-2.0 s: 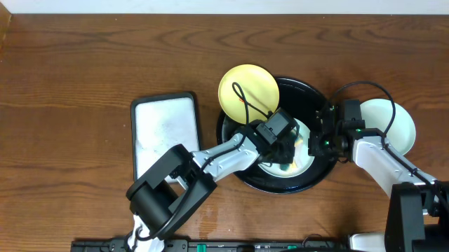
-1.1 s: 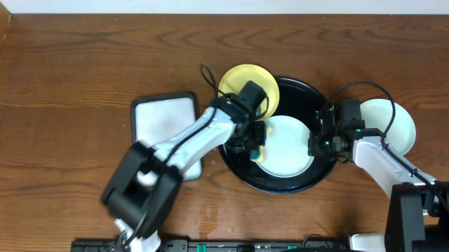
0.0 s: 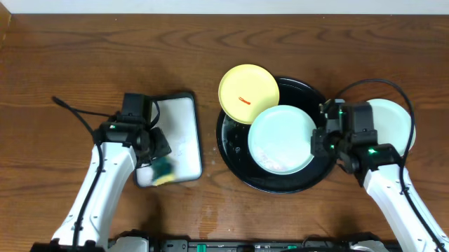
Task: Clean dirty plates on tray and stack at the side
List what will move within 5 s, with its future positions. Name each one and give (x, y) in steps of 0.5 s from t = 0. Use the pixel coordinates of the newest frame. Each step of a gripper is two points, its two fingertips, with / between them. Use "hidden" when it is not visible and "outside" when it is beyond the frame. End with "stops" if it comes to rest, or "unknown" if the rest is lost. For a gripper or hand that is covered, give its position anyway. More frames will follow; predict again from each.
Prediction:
mint green plate: (282, 139) (229, 122) (182, 117) (162, 113) (162, 109) (164, 109) (164, 109) (165, 111) (169, 112) (185, 123) (275, 112)
robot's left gripper: (144, 156)/(163, 147) (148, 147)/(172, 138) (140, 173)/(168, 167) stops
robot's right gripper: (314, 134)/(314, 134) (267, 104)/(267, 104) (204, 101)/(204, 101) (187, 96)/(187, 96) (190, 92)/(190, 92) (189, 92)/(189, 92) (189, 91)/(189, 91) (190, 90)/(190, 90) (189, 92)/(189, 92) (210, 117)/(210, 117) (313, 100)/(313, 100)

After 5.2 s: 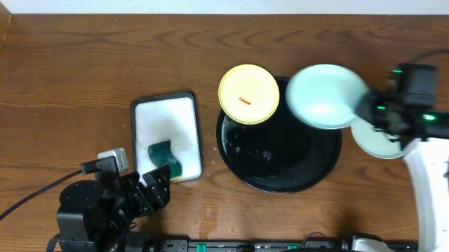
mint green plate: (326, 97) (378, 122) (383, 126) stops
yellow plate: (248, 94) (248, 94) (248, 94) (253, 101) (261, 112) (268, 124) (272, 129) (273, 134) (275, 138) stops
robot's left gripper: (140, 174)/(168, 167) (140, 174)/(168, 167) (140, 174)/(168, 167) (140, 173)/(168, 167) (140, 174)/(168, 167) (140, 174)/(168, 167) (140, 173)/(168, 167) (140, 173)/(168, 167) (139, 170)/(168, 164) (143, 178)/(168, 166) (160, 166)/(171, 160)
robot's right gripper: (364, 106)/(364, 106) (405, 149)/(405, 149) (359, 97)/(373, 104) (276, 96)/(290, 95) (281, 103)/(281, 103) (299, 135)/(305, 139) (299, 121)/(313, 120) (300, 127)/(300, 127) (305, 142)/(310, 143) (303, 136)/(310, 136) (303, 137)/(310, 138)

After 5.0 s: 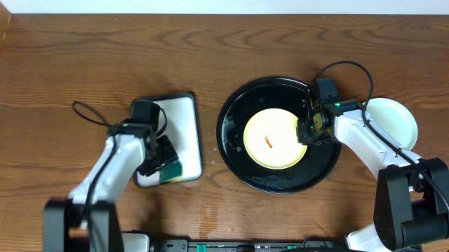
green and yellow sponge: (166, 164) (169, 160) (184, 146) (220, 140) (258, 138) (266, 139) (260, 137) (273, 136) (258, 135) (247, 132) (206, 133)
robot's left gripper: (158, 167)/(171, 159) (168, 162)/(170, 161) (176, 146)/(178, 145) (218, 139)/(220, 139) (264, 138)/(265, 138) (262, 143)/(264, 142) (250, 137)/(252, 136) (281, 140)/(282, 140) (254, 143)/(255, 143) (237, 135)/(239, 134) (205, 129)/(207, 129)
robot's right gripper: (303, 137)/(310, 138) (303, 139)/(311, 139) (304, 133)/(307, 133) (303, 133)/(303, 133) (302, 139)/(302, 139) (301, 139)/(301, 139) (299, 140)/(299, 140) stops

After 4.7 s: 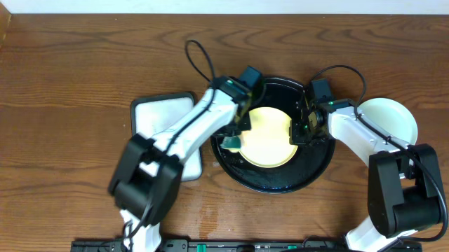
green and yellow sponge: (234, 132) (182, 134) (169, 151) (163, 156) stops
yellow plate: (267, 137) (267, 137) (267, 137) (252, 127) (210, 118) (168, 119) (164, 118) (161, 116) (162, 115) (163, 113) (155, 106)
robot's left gripper: (228, 131)/(229, 130) (174, 131)/(176, 131) (156, 152)/(177, 145) (142, 148)/(172, 137) (137, 150)/(168, 138) stops
robot's right gripper: (296, 141)/(296, 141) (296, 141)/(296, 141) (296, 140)/(296, 140) (291, 122)/(291, 122) (236, 107)/(236, 107) (191, 99)/(191, 99) (181, 98)/(181, 98) (183, 96)/(183, 96) (184, 94)/(184, 94) (185, 93)/(185, 93) (181, 87)/(181, 87)

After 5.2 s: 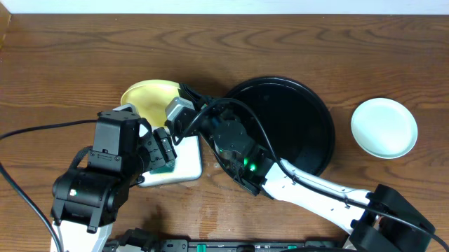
yellow plate: (156, 106) (167, 101) (206, 109) (324, 92) (347, 106) (371, 119) (384, 127) stops
robot's right gripper: (181, 86)/(181, 86) (190, 84)/(190, 84) (237, 94)/(237, 94) (368, 110)/(368, 110) (419, 150)/(419, 150) (391, 117)/(404, 133) (324, 146)/(355, 143) (325, 154)/(359, 148) (304, 166)/(338, 149) (305, 155)/(340, 140) (305, 154)/(341, 140)

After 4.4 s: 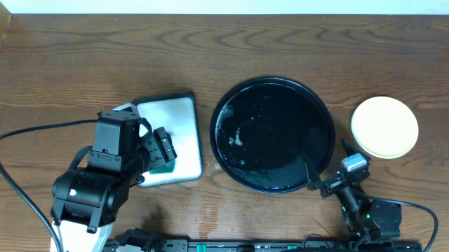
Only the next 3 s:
robot's left gripper: (136, 150)/(168, 138) (136, 150)/(168, 138) (136, 150)/(168, 138) (110, 131)/(140, 120) (117, 143)/(144, 135) (125, 146)/(152, 139) (127, 147)/(153, 140)

